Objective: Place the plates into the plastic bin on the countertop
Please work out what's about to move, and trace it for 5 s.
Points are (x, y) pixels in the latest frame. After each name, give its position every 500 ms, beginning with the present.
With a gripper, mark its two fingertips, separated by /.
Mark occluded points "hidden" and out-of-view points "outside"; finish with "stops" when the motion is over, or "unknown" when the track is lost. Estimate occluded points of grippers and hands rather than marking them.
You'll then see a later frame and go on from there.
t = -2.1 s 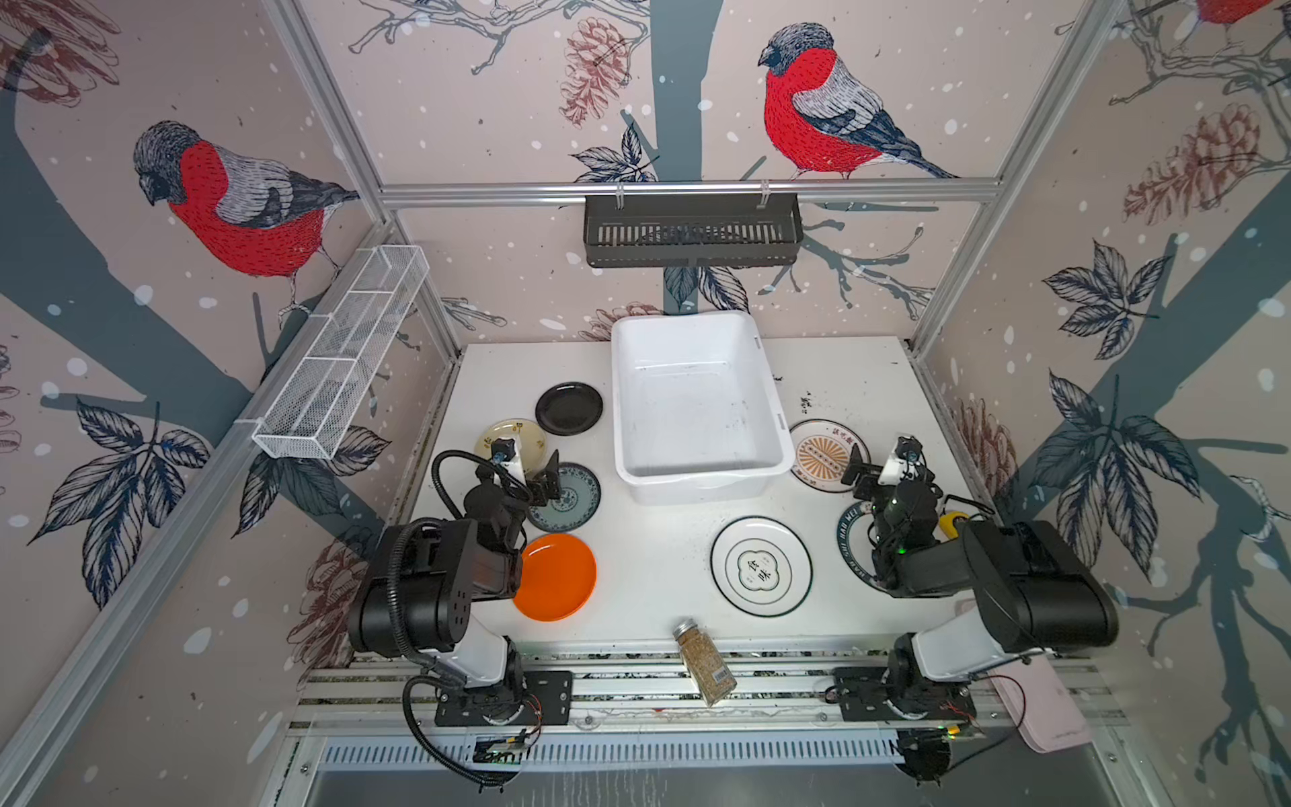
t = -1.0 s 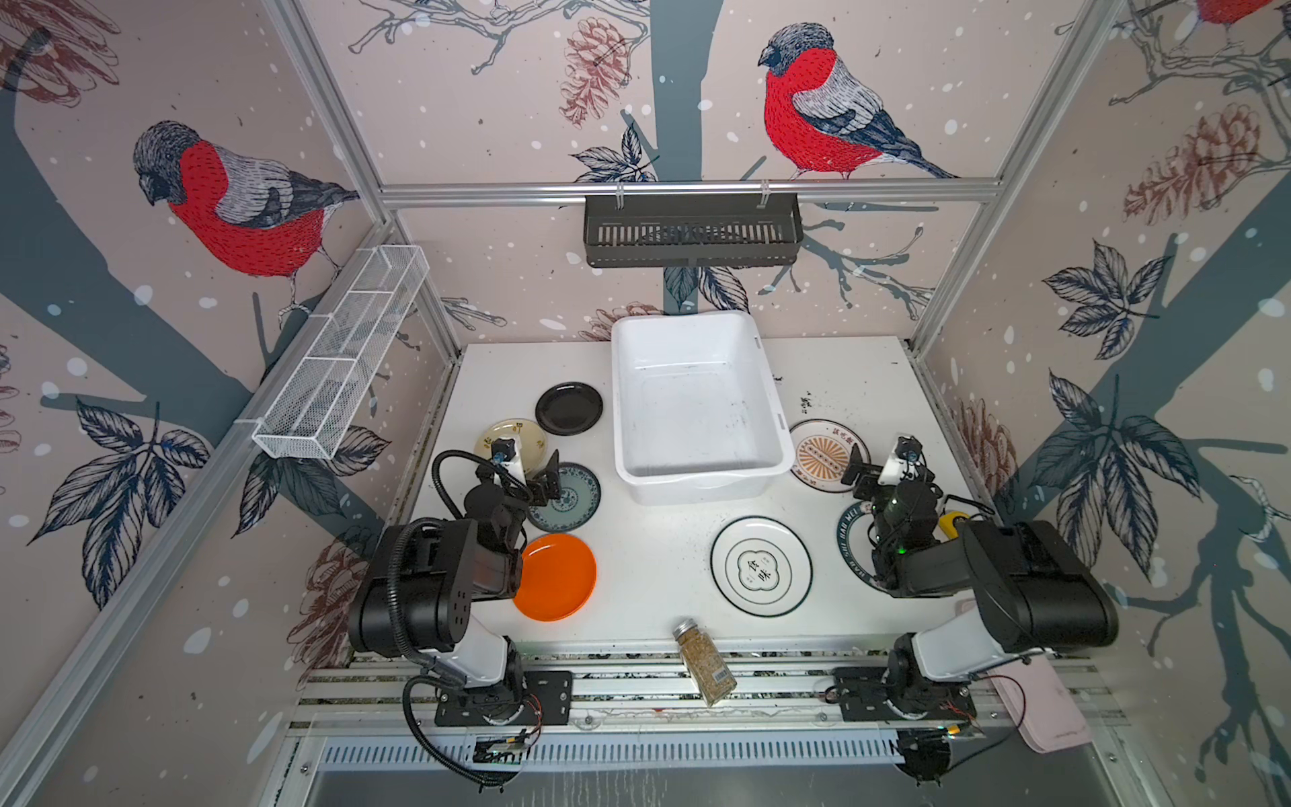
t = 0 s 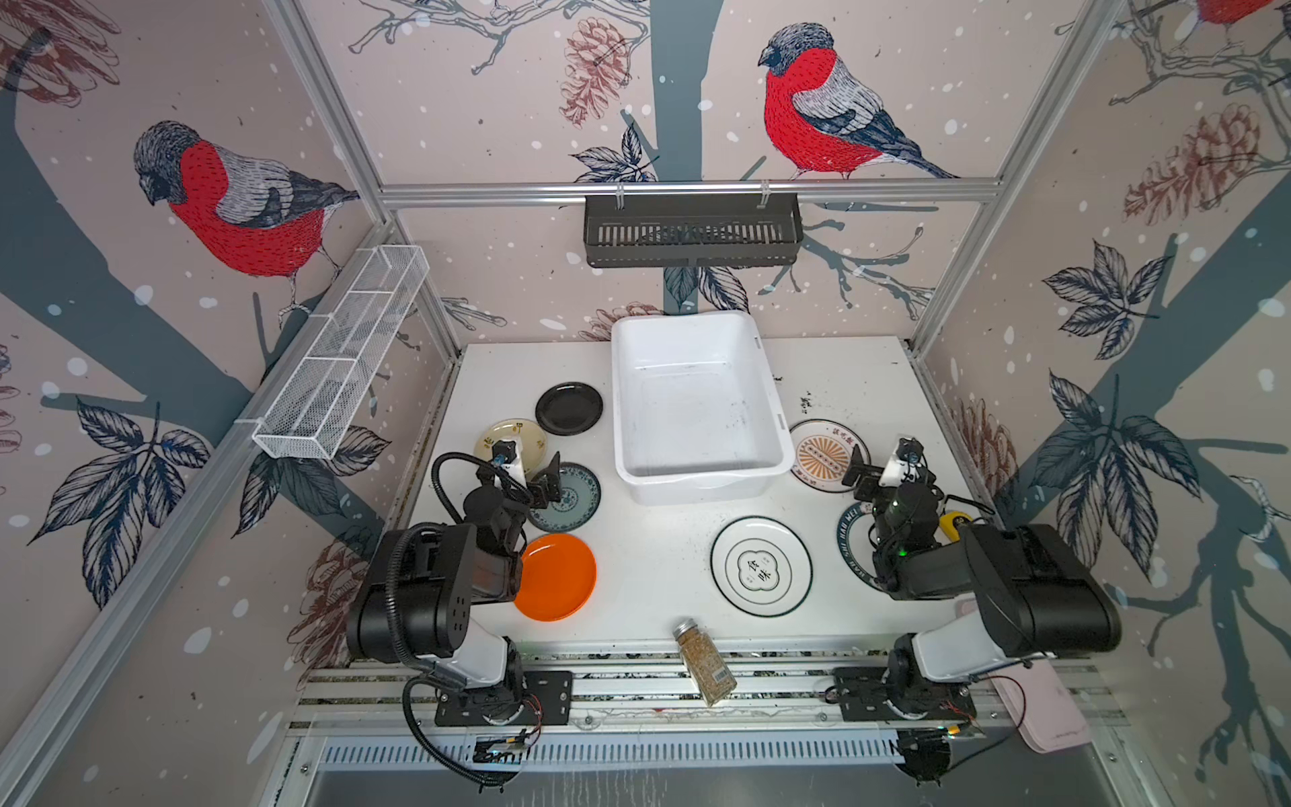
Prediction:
white plate with orange sunburst pattern: (827, 456) (827, 456) (827, 456) (827, 456) (827, 456) (827, 456) (827, 456) (824, 454) (821, 451) (820, 446) (836, 423)
robot's left gripper: (508, 451)/(556, 454) (505, 432)/(555, 436) (506, 399)/(556, 407) (520, 388)/(566, 401) (538, 391)/(580, 407) (542, 400)/(584, 416) (546, 402)/(586, 419) (548, 404)/(588, 421) (550, 404)/(589, 422) (553, 403)/(592, 420) (550, 389)/(590, 407)
robot's right gripper: (857, 445)/(907, 454) (880, 405)/(930, 422) (876, 407)/(920, 429) (880, 423)/(917, 446) (876, 442)/(897, 463) (867, 452)/(881, 470) (861, 454)/(871, 466) (857, 455)/(864, 464) (857, 458)/(859, 462) (857, 454)/(858, 455) (874, 432)/(875, 433)

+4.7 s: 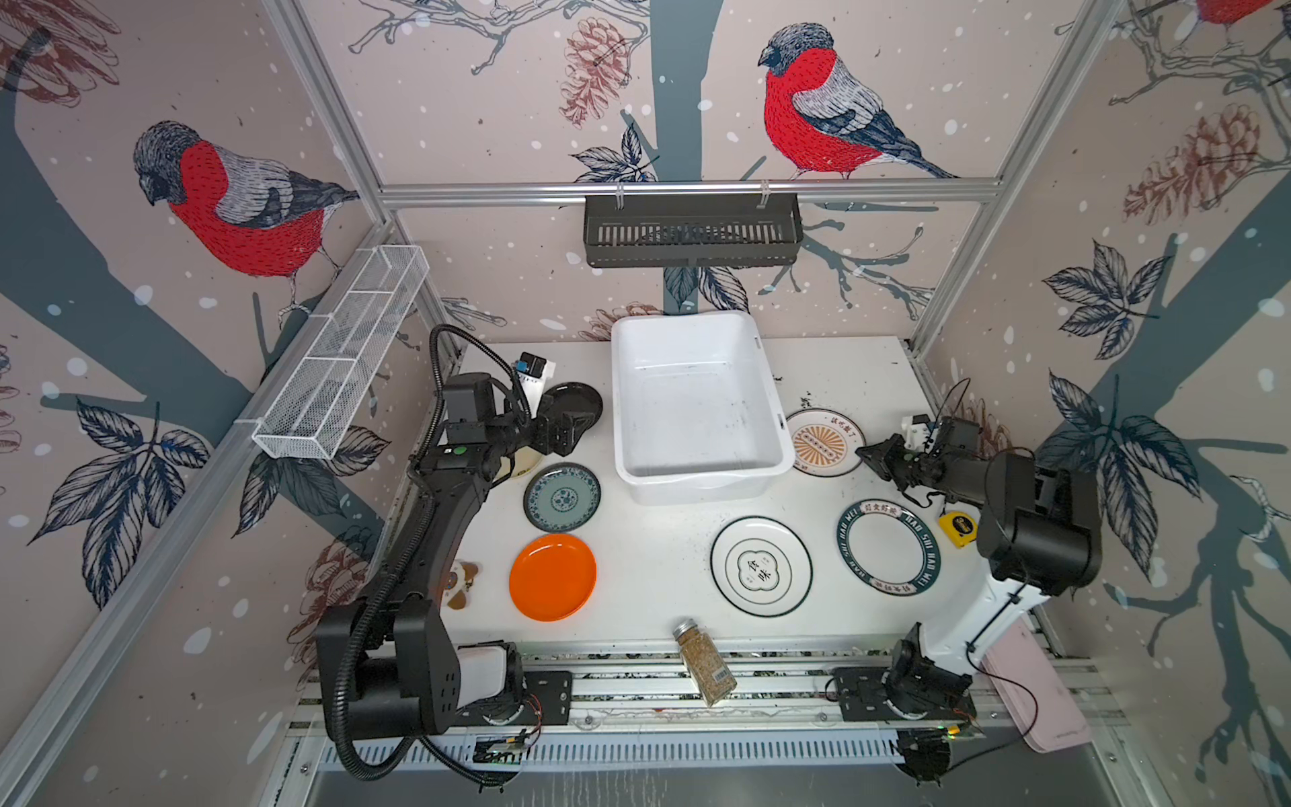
white plate with orange sunburst pattern: (823, 442) (847, 406) (812, 366) (746, 357) (681, 366) (672, 376) (672, 386) stops
robot's left gripper: (553, 399)/(591, 416) (548, 382)/(588, 400) (545, 377)/(586, 393) (544, 362)/(585, 377) (543, 362)/(585, 377) (548, 364)/(588, 378) stops
robot's right gripper: (862, 449)/(862, 450) (889, 417)/(889, 418) (877, 372)/(878, 373) (776, 350)/(776, 351) (718, 359)/(719, 359) (705, 370)/(706, 370) (705, 378)/(706, 378) (703, 381)/(704, 381) (700, 383)/(702, 383) stops

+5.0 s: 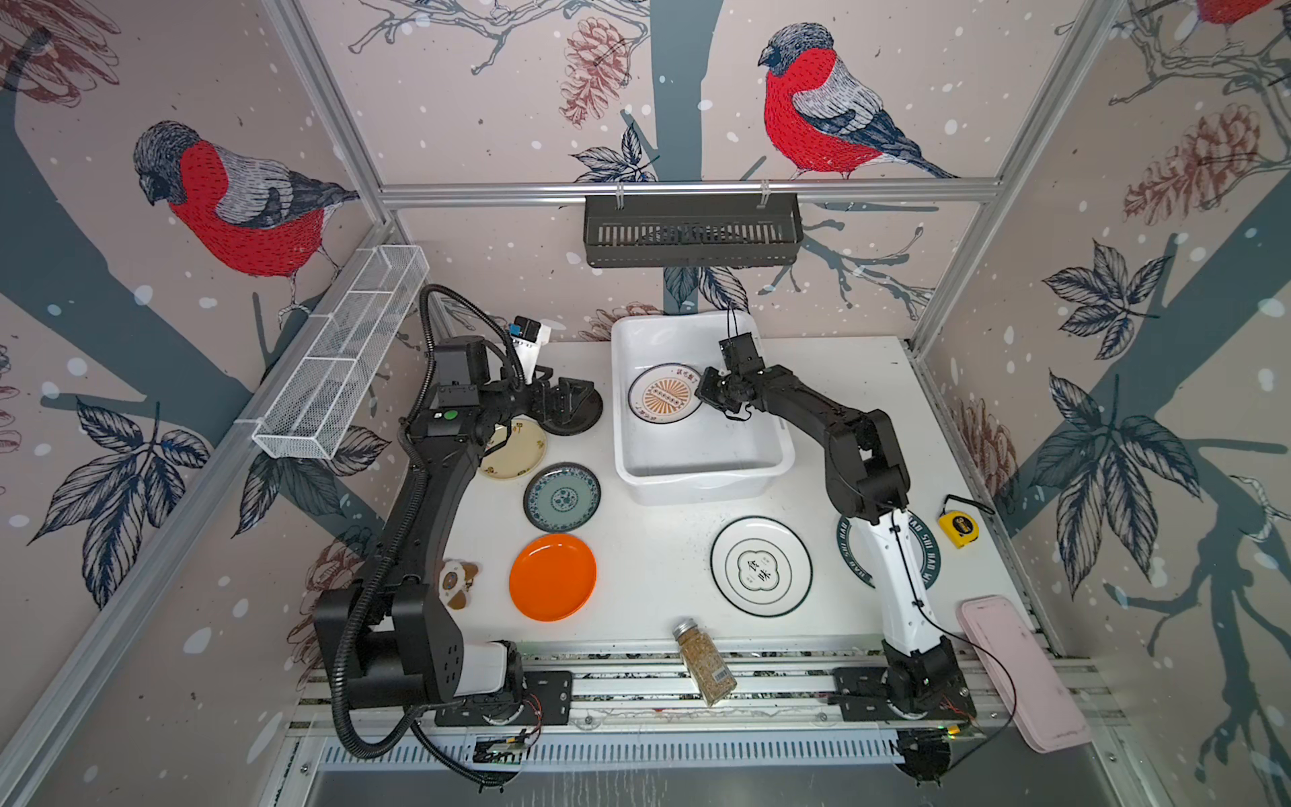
white plate with wide dark green rim: (888, 547) (888, 547) (888, 547) (888, 547) (888, 547) (888, 547) (888, 547) (888, 547) (879, 538) (869, 529) (851, 512)
robot's left gripper: (553, 371)/(591, 385) (553, 371)/(591, 385) (552, 370)/(591, 385) (550, 360)/(589, 376) (554, 354)/(593, 374) (575, 353)/(612, 377) (589, 361)/(625, 382) stops
robot's right gripper: (697, 389)/(703, 393) (697, 393)/(706, 398) (696, 386)/(708, 392) (702, 352)/(716, 358) (771, 392)/(791, 399) (869, 451)/(902, 480) (912, 505)/(945, 547) (926, 524)/(958, 572) (911, 534)/(937, 581) (894, 517)/(915, 557) (877, 510)/(889, 536)

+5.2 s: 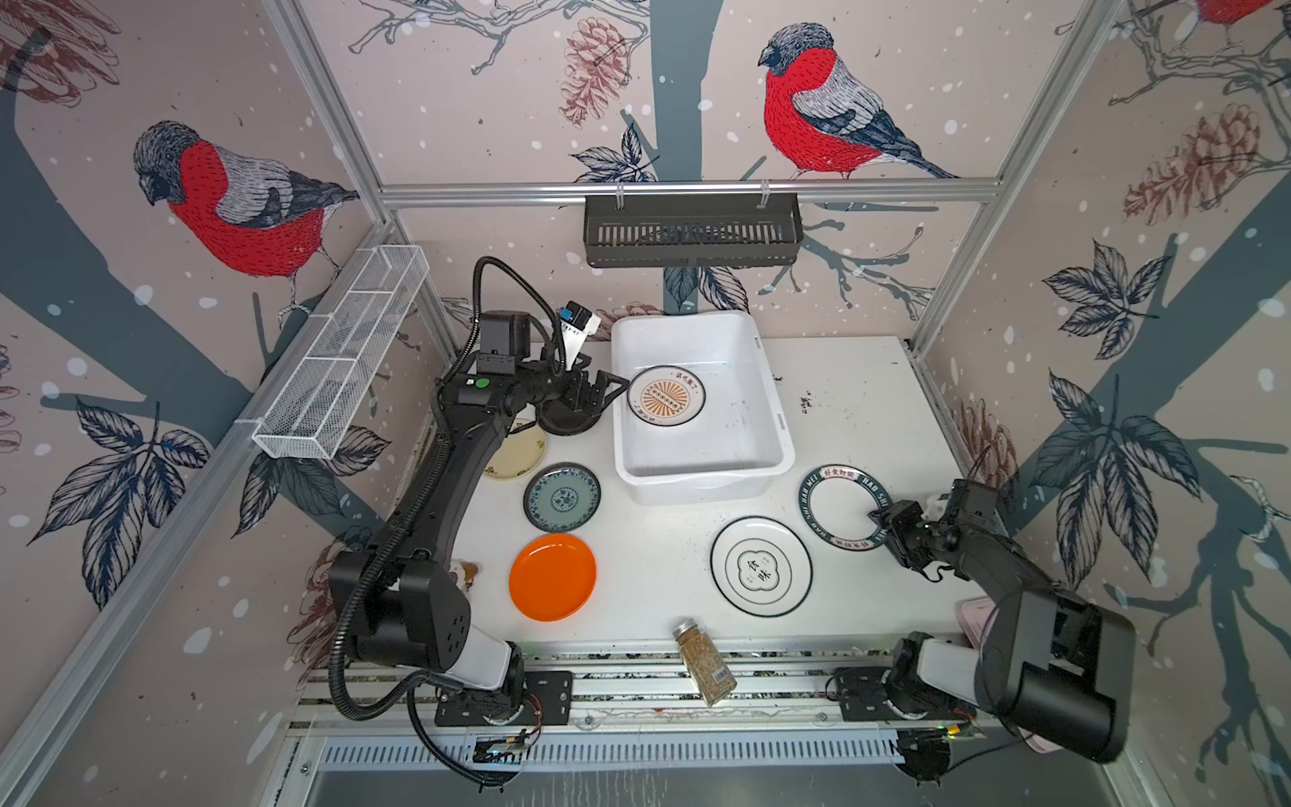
white plate with wide dark green rim: (845, 506) (839, 502) (835, 498) (834, 495) (841, 476) (853, 437) (859, 391) (806, 361) (733, 357) (689, 365) (675, 378)
robot's left gripper: (591, 360)/(627, 383) (592, 365)/(628, 388) (595, 367)/(630, 390) (599, 366)/(635, 389) (604, 358)/(639, 383) (604, 355)/(641, 380) (601, 349)/(639, 373) (588, 341)/(630, 361) (577, 331)/(623, 349) stops
robot's right gripper: (873, 512)/(884, 534) (866, 516)/(872, 531) (862, 520)/(865, 529) (863, 524)/(864, 527) (870, 504)/(871, 505) (890, 464)/(890, 466) (909, 420)/(910, 421) (846, 373)/(847, 373) (758, 375)/(759, 376) (719, 376)/(720, 377) (706, 382)/(707, 383)

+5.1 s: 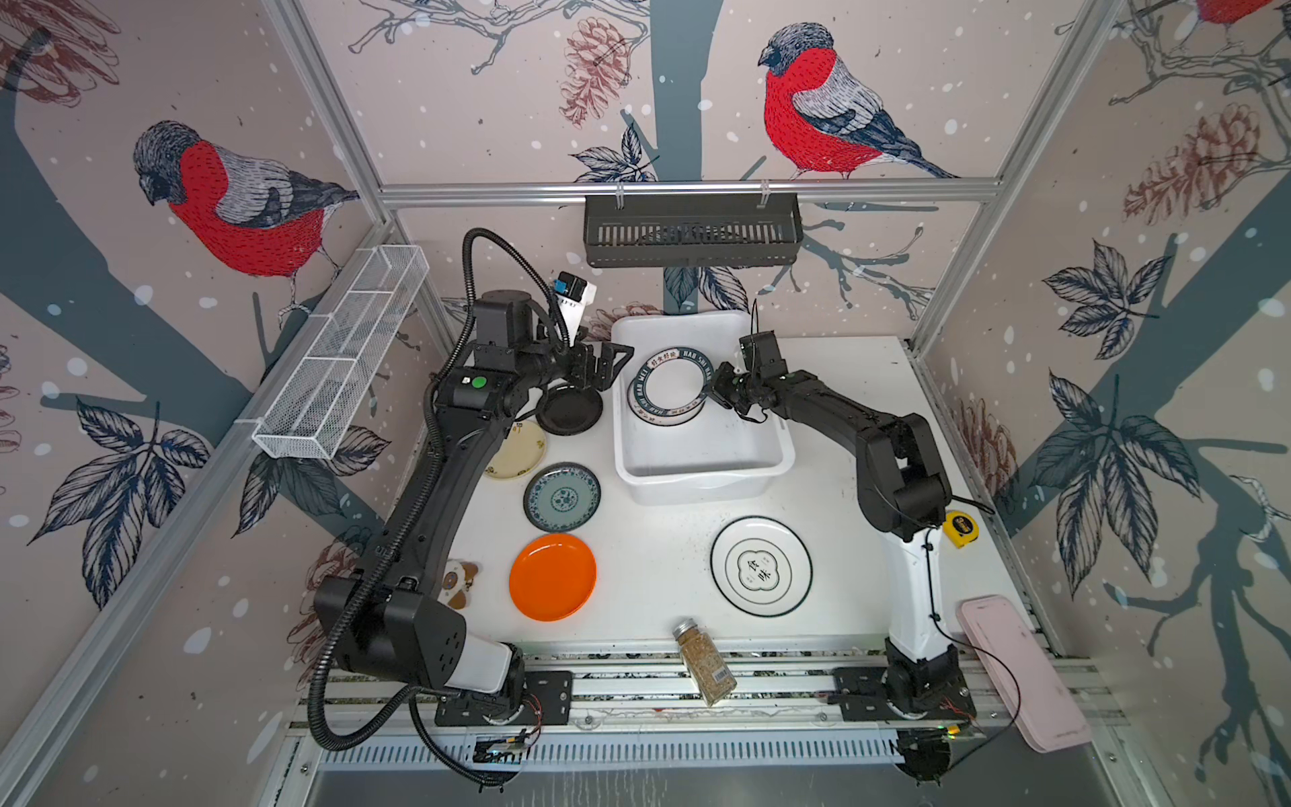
robot's left gripper: (588, 330)/(631, 350) (591, 336)/(633, 356) (593, 334)/(634, 355) (594, 336)/(635, 358) (595, 338)/(635, 359) (595, 339)/(635, 360) (595, 340)/(636, 360) (590, 341)/(632, 363) (583, 345)/(626, 370) (587, 358)/(628, 382) (585, 372)/(627, 396)
robot's right gripper: (705, 386)/(706, 386) (701, 392)/(702, 392) (695, 392)/(697, 394) (695, 396)/(697, 398) (696, 401)/(701, 406) (695, 401)/(704, 409) (700, 385)/(711, 395) (712, 369)/(726, 378) (728, 444)/(743, 444) (702, 567)/(719, 559) (700, 589)/(720, 581)

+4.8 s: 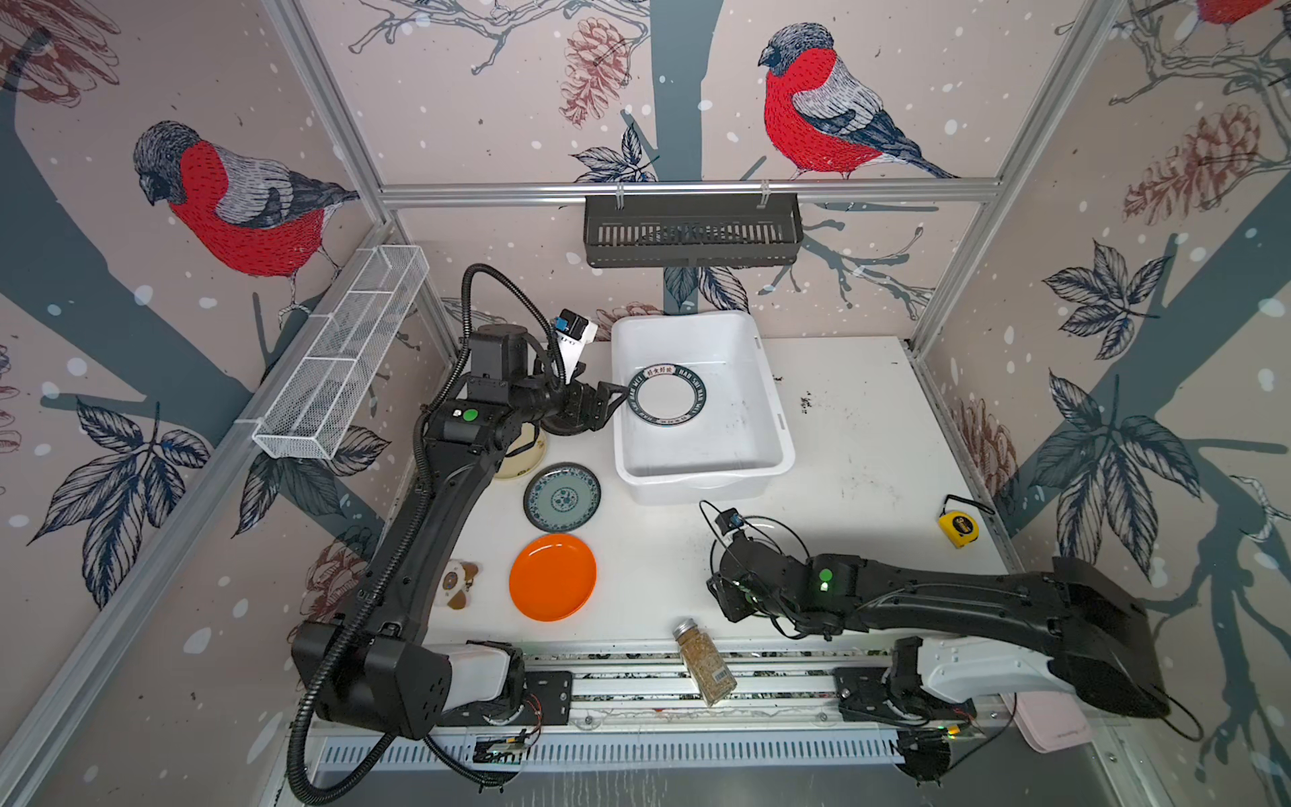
white plate with thin black rim: (761, 565) (772, 558) (797, 544) (812, 537) (813, 537) (813, 537) (813, 537) (810, 533) (808, 531) (806, 529) (812, 518)
robot's left gripper: (585, 366)/(627, 390) (585, 376)/(627, 399) (587, 379)/(627, 403) (588, 384)/(628, 407) (591, 379)/(631, 404) (598, 392)/(634, 421) stops
robot's right gripper: (701, 583)/(721, 575) (703, 591)/(723, 583) (735, 576)/(756, 573) (773, 539)/(794, 544) (829, 500)/(848, 516) (860, 531)/(875, 551) (843, 554)/(853, 569) (836, 552)/(842, 561) (837, 554)/(840, 560) (841, 549)/(842, 551) (845, 545)/(845, 546)

